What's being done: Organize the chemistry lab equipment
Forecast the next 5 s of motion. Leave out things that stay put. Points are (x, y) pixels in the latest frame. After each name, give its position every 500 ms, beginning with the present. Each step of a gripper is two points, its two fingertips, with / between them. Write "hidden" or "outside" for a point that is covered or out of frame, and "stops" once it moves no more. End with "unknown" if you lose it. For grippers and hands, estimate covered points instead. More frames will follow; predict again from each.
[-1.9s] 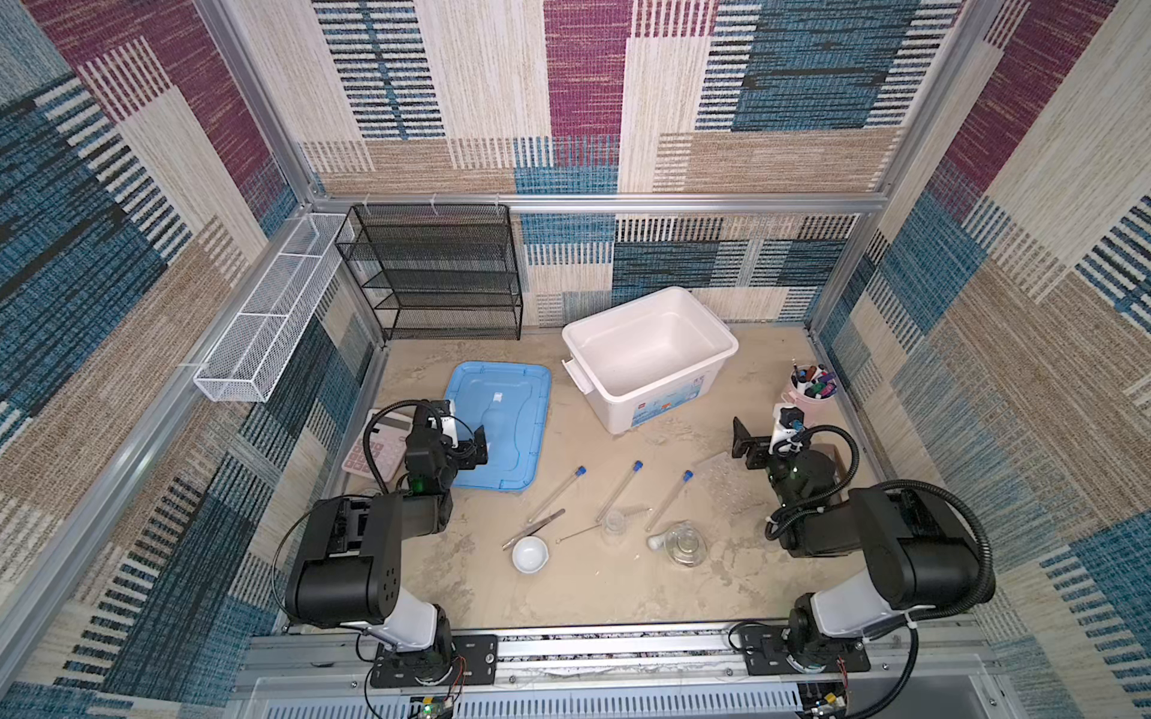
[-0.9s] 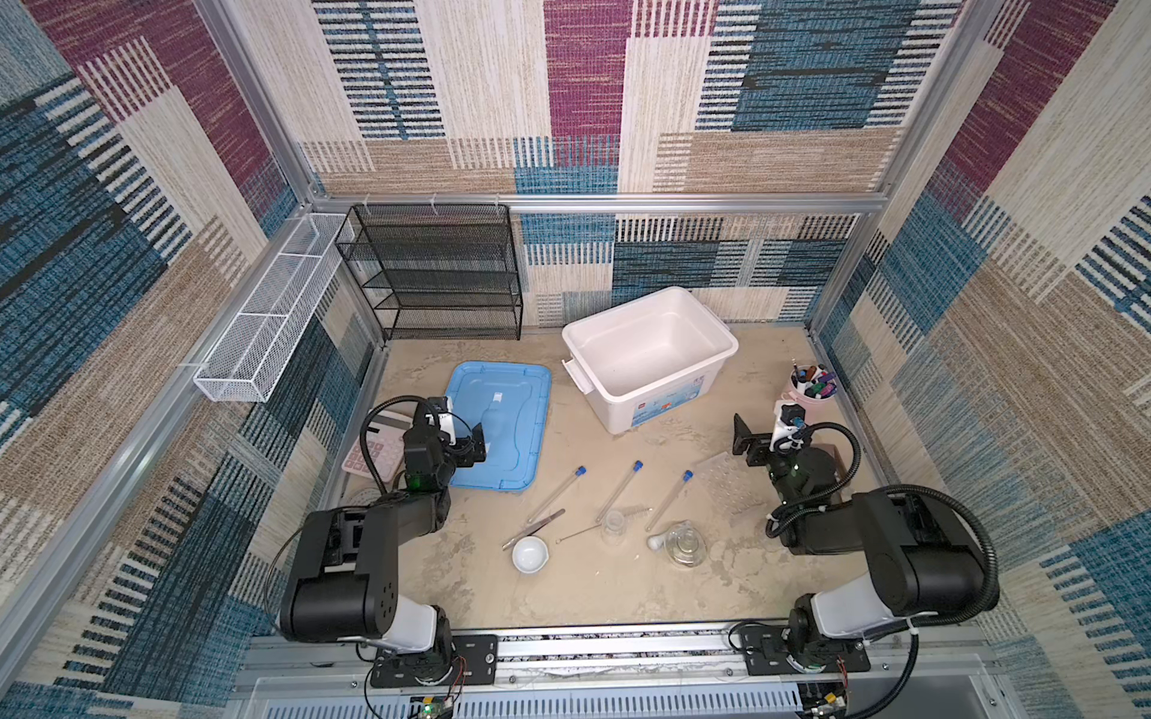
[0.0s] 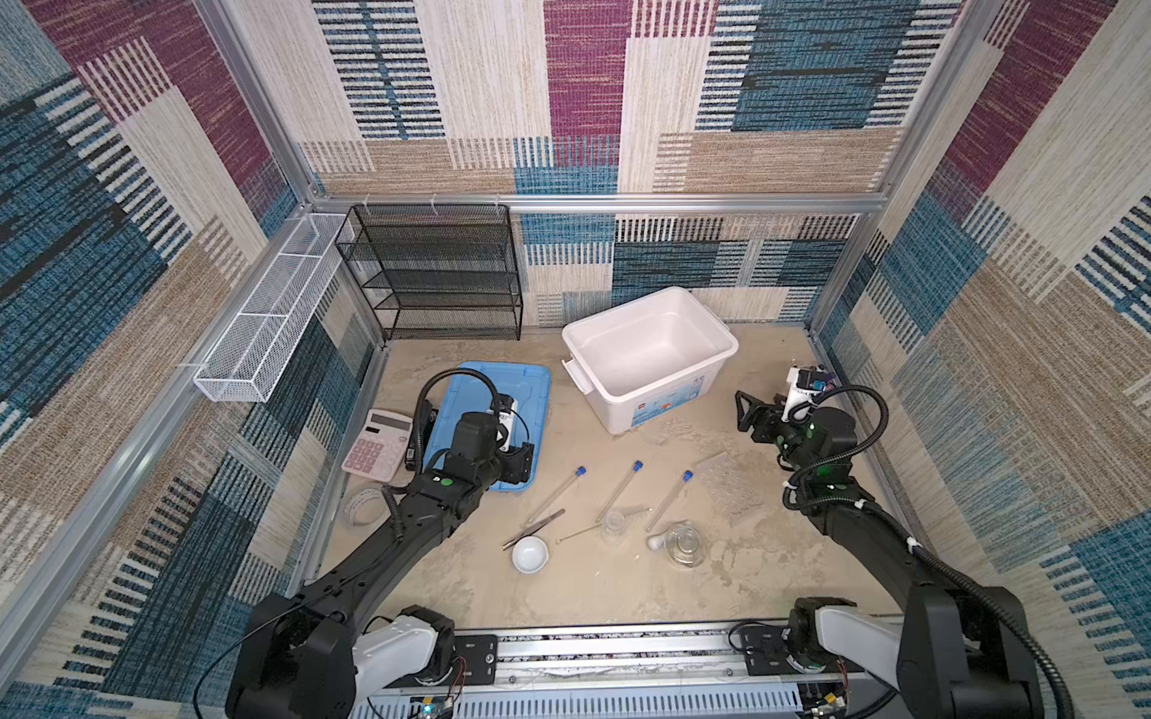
blue-capped test tube: (554, 496) (554, 496) (554, 496) (554, 496) (554, 496) (554, 496) (554, 496) (555, 494) (556, 490) (570, 481) (588, 471)
robot's left gripper: (496, 439)/(531, 447) (533, 468)/(557, 479) (545, 484)/(565, 494) (546, 486)/(563, 494) (548, 488)/(564, 495) (552, 487)/(566, 494) (553, 485)/(567, 491) (558, 483)/(567, 487) (561, 480)/(568, 483) (569, 466)/(576, 470) (594, 465)/(600, 470)
robot's right gripper: (738, 393)/(774, 396) (722, 409)/(754, 412) (717, 413)/(748, 416) (714, 416)/(745, 419) (713, 417)/(744, 421) (713, 418)/(743, 421) (711, 415)/(741, 418) (703, 417)/(730, 420) (693, 423)/(719, 424) (676, 433)/(696, 433) (644, 444)/(654, 441)

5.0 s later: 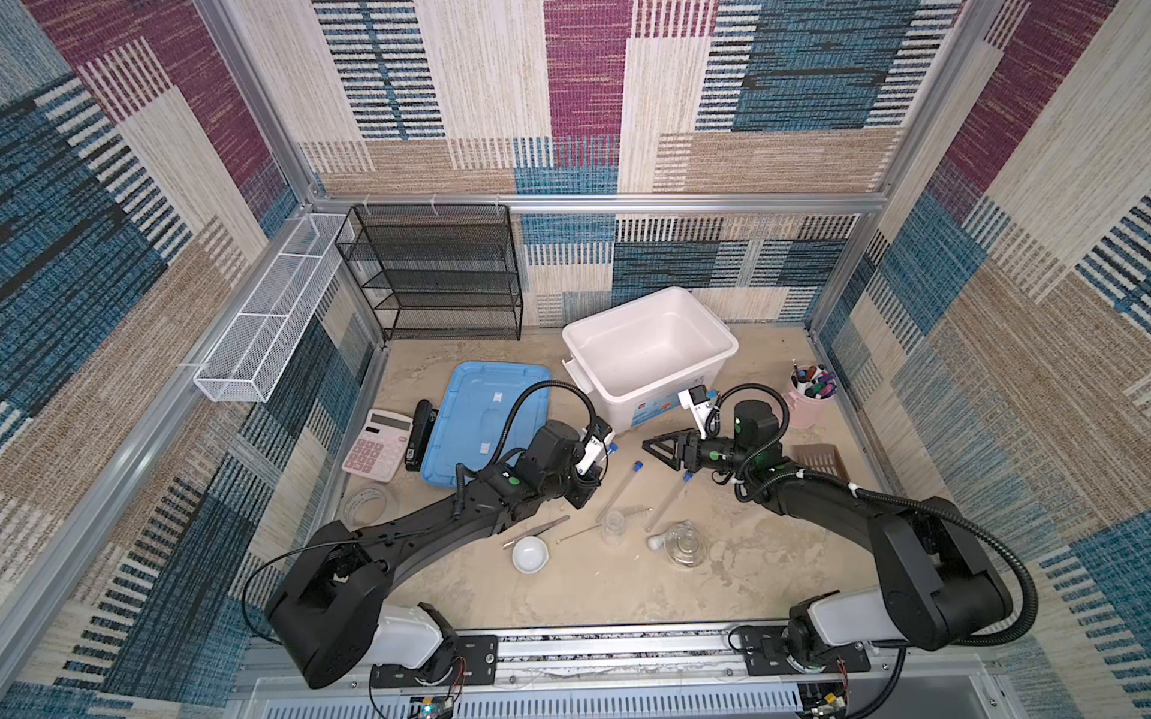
blue-capped test tube: (588, 471) (599, 468) (609, 464) (613, 464) (615, 464) (634, 454) (662, 440) hidden hidden hidden hidden
robot's left gripper: (594, 465)/(600, 470) (611, 471)/(616, 477) (615, 467)/(621, 473) (618, 464)/(624, 470) (618, 463)/(623, 469) (604, 454)/(624, 475) (579, 459)/(608, 483) stops
robot's right gripper: (644, 444)/(654, 441) (627, 448)/(635, 445) (624, 451)/(630, 449) (626, 450)/(629, 449) (627, 450)/(630, 449) (635, 446)/(638, 445) (665, 419)/(671, 418) (709, 417)/(716, 417) (719, 428)/(727, 428) (719, 434)/(727, 434) (717, 439)/(726, 439)

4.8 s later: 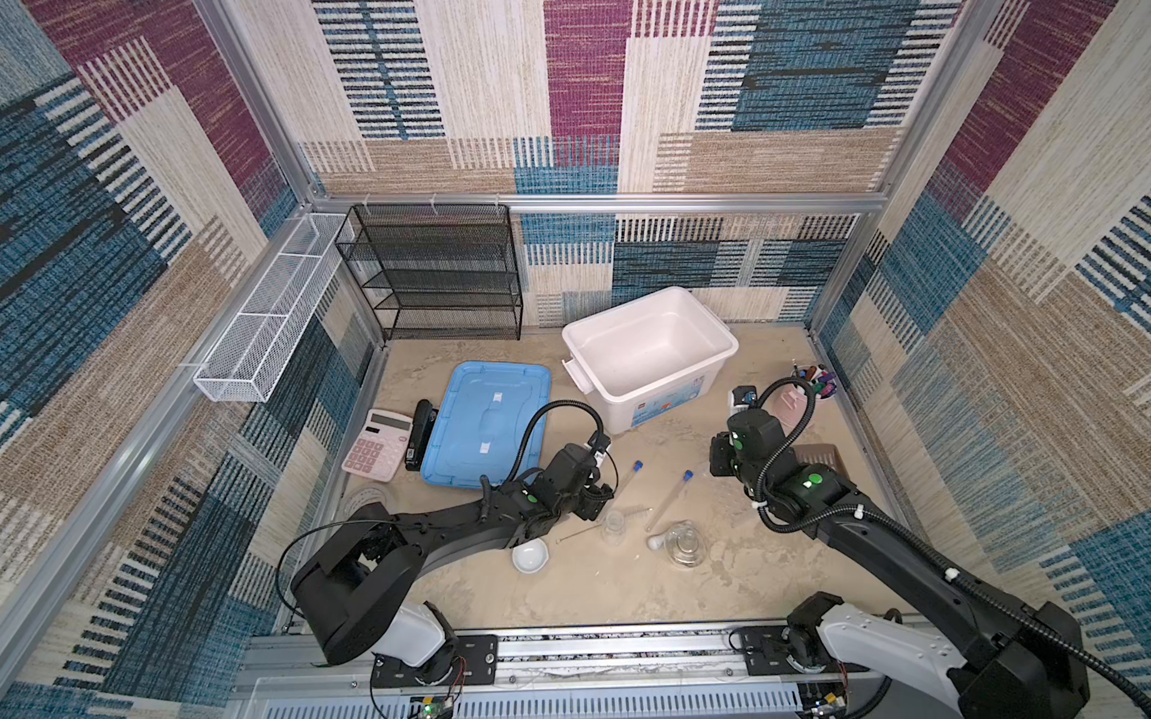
robot's left gripper: (576, 466)/(606, 487) (576, 468)/(606, 489) (576, 469)/(606, 490) (576, 469)/(606, 490) (576, 468)/(606, 489) (586, 470)/(611, 487) (598, 477)/(620, 494) stops
robot's right gripper: (718, 437)/(726, 437) (718, 440)/(726, 440) (714, 438)/(722, 438) (708, 432)/(716, 432) (705, 428)/(713, 428) (700, 432)/(716, 432) (692, 432)/(720, 431) (689, 433)/(721, 432) (689, 433)/(723, 432) (677, 426)/(714, 424) (663, 426)/(695, 422)

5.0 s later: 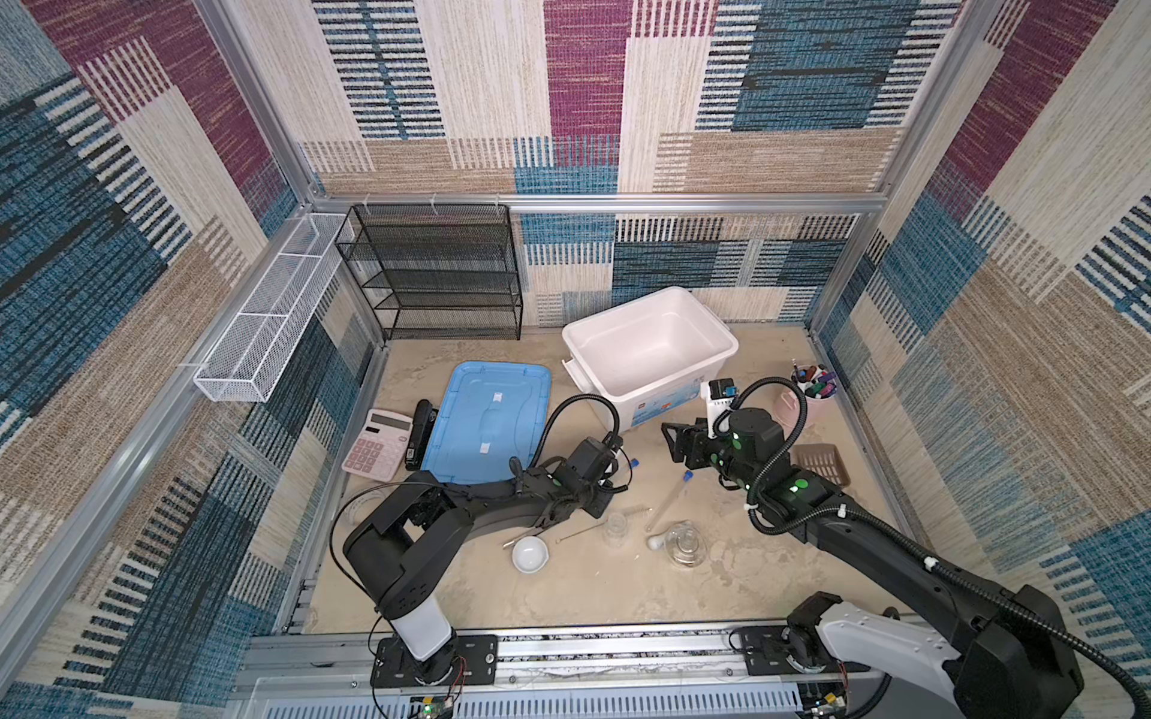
blue-capped test tube: (615, 489) (619, 491) (615, 489) (615, 489) (614, 487) (605, 477) (599, 462) stops
robot's right gripper: (663, 426)/(695, 422) (662, 424)/(694, 421) (660, 426)/(692, 422) (660, 426)/(692, 423) (659, 427)/(692, 423) (648, 428)/(678, 422) (633, 434)/(654, 429) (623, 439)/(639, 436) (619, 439)/(631, 437) stops

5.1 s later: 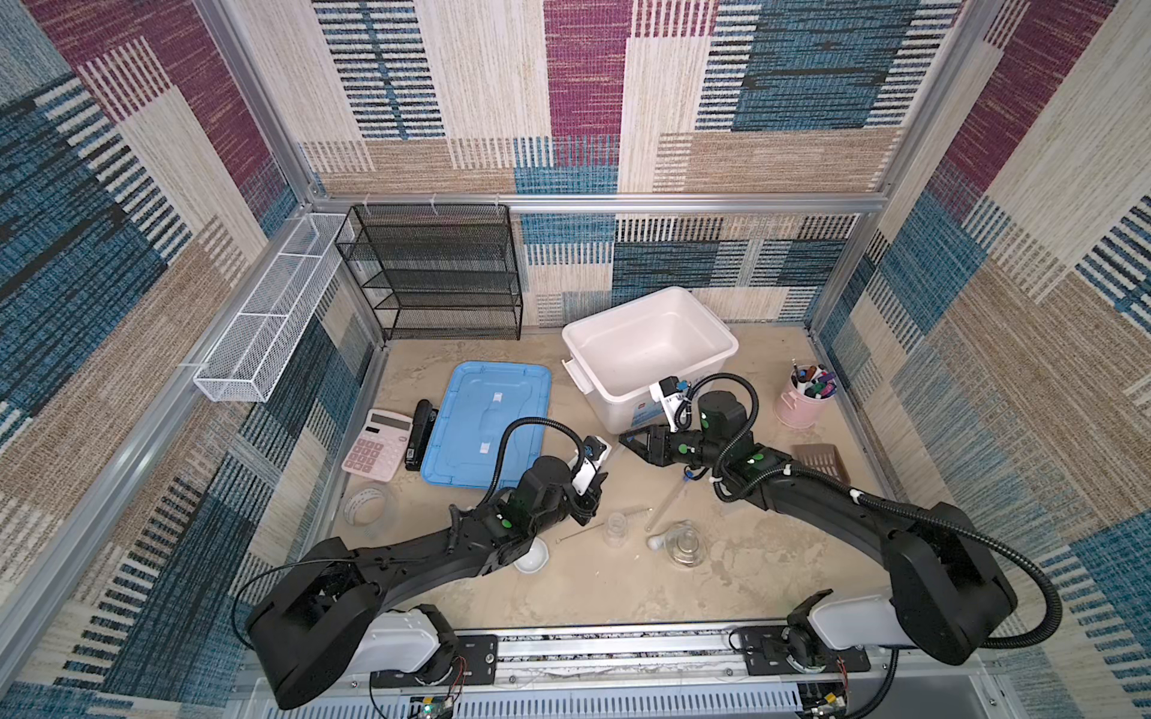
blue-capped test tube: (601, 460) (614, 461) (659, 463) (694, 466) hidden hidden hidden hidden hidden hidden hidden
robot's left gripper: (601, 470)/(605, 474) (599, 469)/(608, 477) (580, 459)/(607, 480) (576, 460)/(604, 481) (578, 460)/(606, 480) (579, 461)/(606, 481) (577, 464)/(605, 484) (576, 466)/(604, 486) (576, 466)/(604, 486) (577, 463)/(605, 482) (584, 455)/(612, 475)
robot's right gripper: (619, 439)/(625, 438) (623, 440)/(628, 439) (650, 438)/(656, 437) (709, 447)/(717, 448) (732, 443)/(740, 444) (728, 437)/(737, 438) (726, 439)/(734, 439) (723, 440)/(732, 441) (720, 445)/(729, 445) (717, 447)/(726, 447) (709, 448)/(730, 448)

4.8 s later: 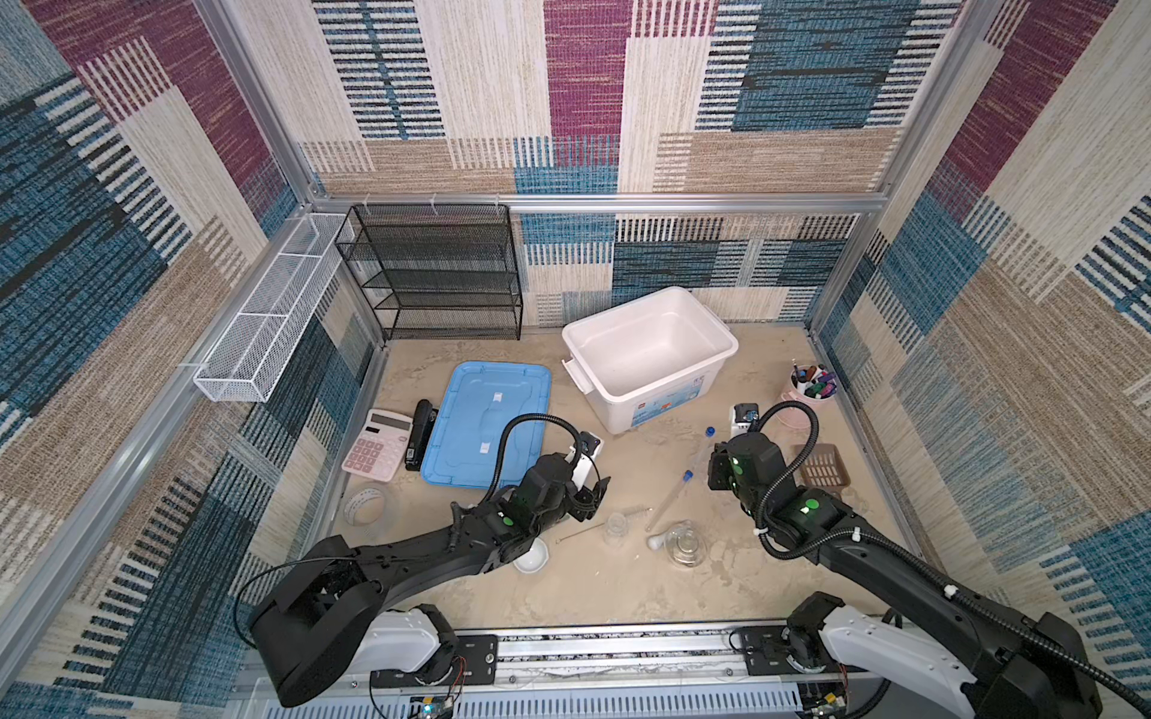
blue-capped test tube: (669, 502) (669, 502) (669, 502) (669, 502) (669, 502) (669, 502) (666, 498) (663, 492) (656, 480) (649, 470) (646, 465)
robot's left gripper: (580, 459)/(608, 479) (598, 456)/(625, 477) (638, 475)/(657, 494) (656, 488)/(671, 503) (659, 498)/(672, 511) (655, 499)/(665, 508) (652, 497)/(657, 502) (656, 494)/(662, 498) (649, 489)/(655, 493) (640, 478)/(645, 483) (639, 472)/(644, 477)
robot's right gripper: (715, 447)/(726, 447) (702, 445)/(735, 445) (704, 437)/(746, 439) (717, 435)/(758, 440) (714, 437)/(753, 441) (712, 437)/(751, 442) (712, 438)/(751, 443) (713, 437)/(751, 443) (711, 436)/(744, 439) (687, 433)/(713, 432) (672, 438)/(690, 436)

